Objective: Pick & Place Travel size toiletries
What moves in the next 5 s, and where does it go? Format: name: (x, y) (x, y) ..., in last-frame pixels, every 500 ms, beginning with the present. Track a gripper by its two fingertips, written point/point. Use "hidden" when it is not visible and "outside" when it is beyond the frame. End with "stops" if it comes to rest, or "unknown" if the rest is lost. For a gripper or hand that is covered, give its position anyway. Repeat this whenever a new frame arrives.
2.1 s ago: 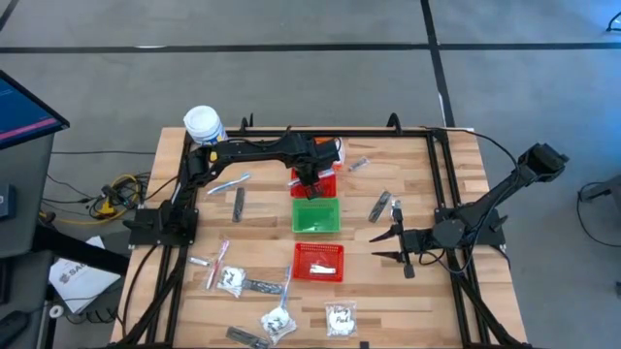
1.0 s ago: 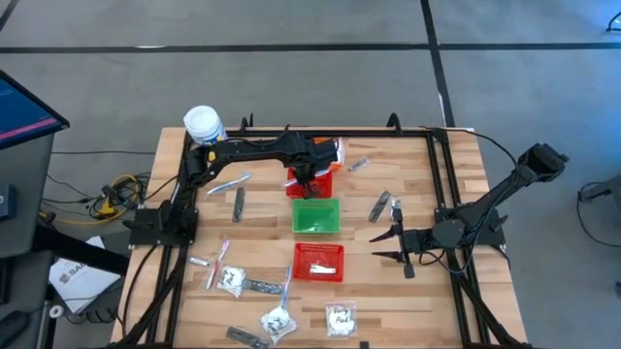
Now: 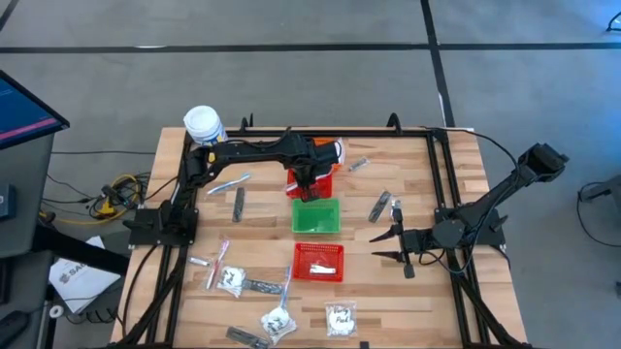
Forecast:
robot's left gripper: (306, 181)/(306, 181) (306, 182)/(306, 182) (305, 179)/(305, 179) (300, 181)/(300, 181) (302, 178)/(303, 180) (296, 172)/(296, 175) (276, 180)/(276, 180) (285, 188)/(285, 188) (284, 184)/(284, 184) (275, 174)/(275, 174) (255, 189)/(255, 190)

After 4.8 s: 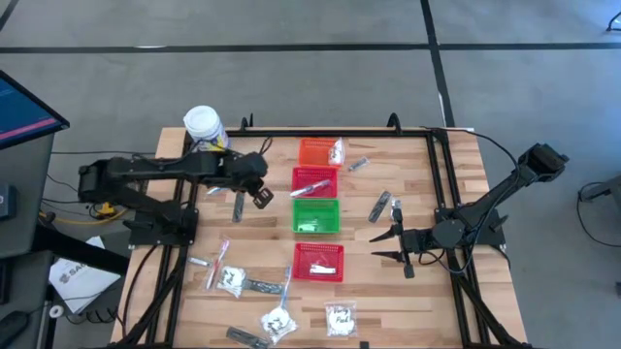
robot's left gripper: (263, 183)/(263, 183) (252, 201)/(252, 201) (264, 215)/(264, 215) (274, 242)/(274, 242) (272, 249)/(272, 249) (272, 248)/(272, 248) (272, 247)/(272, 247) (273, 241)/(273, 241) (274, 237)/(274, 237) (275, 233)/(275, 233) (274, 252)/(274, 252)
robot's right gripper: (371, 253)/(369, 242) (371, 253)/(369, 242) (371, 252)/(369, 242) (371, 252)/(369, 242) (371, 254)/(369, 245) (369, 251)/(368, 242) (366, 229)/(367, 222) (368, 219)/(370, 213) (375, 202)/(379, 197) (381, 201)/(382, 199) (379, 207)/(379, 207)

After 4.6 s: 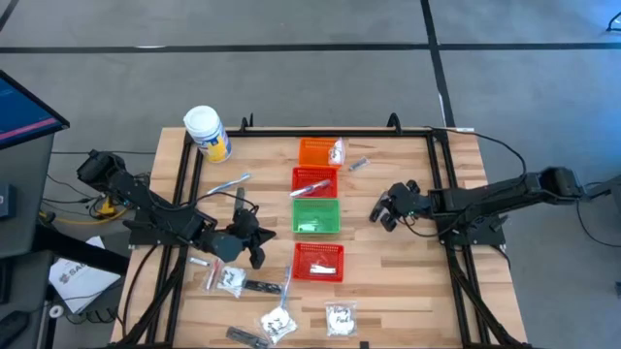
wrapped black comb: (262, 287) (262, 287) (262, 287) (263, 285) (264, 281) (262, 276) (256, 262) (253, 254) stops
robot's left gripper: (276, 234)/(276, 234) (272, 258)/(272, 258) (264, 298)/(264, 298) (263, 298)/(263, 298) (262, 275)/(262, 275) (258, 289)/(258, 289) (257, 274)/(257, 274) (251, 264)/(251, 264) (258, 297)/(258, 298) (250, 307)/(252, 312) outside

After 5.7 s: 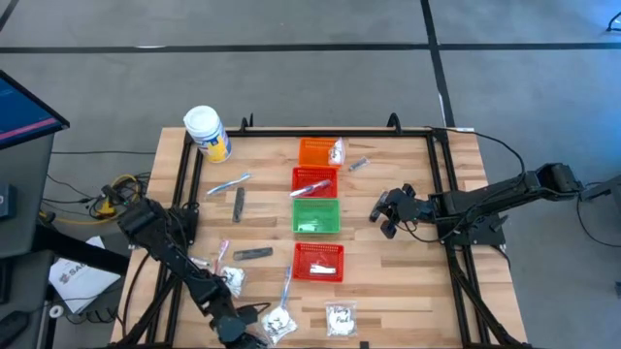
wrapped black comb: (247, 338) (248, 337) (258, 316) stops
robot's left gripper: outside (241, 347)/(241, 347) (238, 313)/(238, 313) (250, 304)/(250, 304) (267, 278)/(267, 278) (283, 284)/(283, 284) (278, 293)/(278, 293) (259, 310)/(262, 315) (263, 308)/(268, 318) (266, 308)/(270, 319) (267, 315)/(270, 326)
robot's right gripper: (377, 208)/(377, 208) (377, 208)/(377, 208) (376, 208)/(376, 208) (376, 208)/(376, 208) (376, 208)/(376, 208) (369, 219)/(369, 219) stops

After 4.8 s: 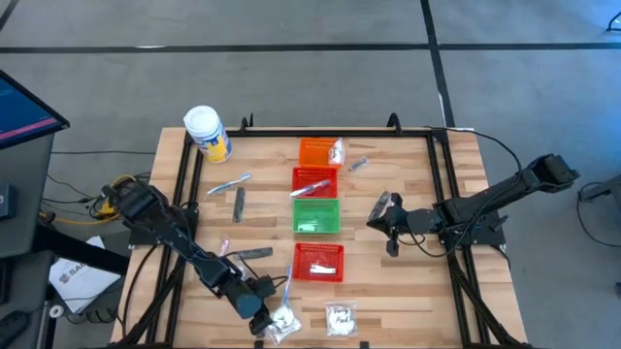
clear bag of white floss picks: (280, 324) (281, 325) (274, 320) (287, 290) (286, 272) (268, 295) (271, 303) (283, 300) (291, 304) (296, 301) (299, 299)
robot's left gripper: (266, 314)/(270, 325) (267, 322)/(267, 324) (270, 323)/(270, 323) (283, 289)/(283, 289) (268, 260)/(268, 260) (250, 297)/(250, 297) (248, 298)/(248, 298) (269, 295)/(269, 295) (277, 295)/(277, 295) (277, 294)/(277, 294) (287, 288)/(287, 289)
robot's right gripper: (367, 224)/(367, 224) (367, 224)/(367, 224) (367, 224)/(367, 224) (360, 220)/(360, 220) (367, 211)/(367, 211) (325, 267)/(325, 266) (293, 276)/(296, 265) (294, 283)/(302, 267) (298, 298)/(305, 280) (297, 295)/(301, 279) (297, 288)/(297, 287)

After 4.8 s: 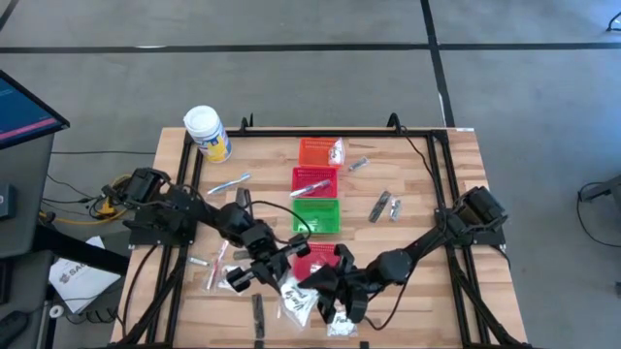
clear bag of white floss picks: (298, 301) (300, 296) (301, 291) (299, 269) (301, 251) (323, 270) (314, 228) (314, 211) (315, 218) stops
robot's left gripper: (283, 291)/(283, 291) (288, 287)/(286, 288) (274, 262)/(260, 272) (259, 225)/(250, 242) (276, 212)/(273, 229) (287, 213)/(289, 230) (290, 212)/(292, 227) (294, 205)/(296, 219) (299, 204)/(301, 218) (300, 207)/(301, 221) (307, 206)/(309, 219)
robot's right gripper: (297, 291)/(298, 287) (299, 284)/(300, 283) (307, 283)/(308, 282) (301, 276)/(301, 276) (304, 246)/(304, 245) (329, 270)/(329, 270) (314, 233)/(314, 233) (320, 218)/(320, 217) stops

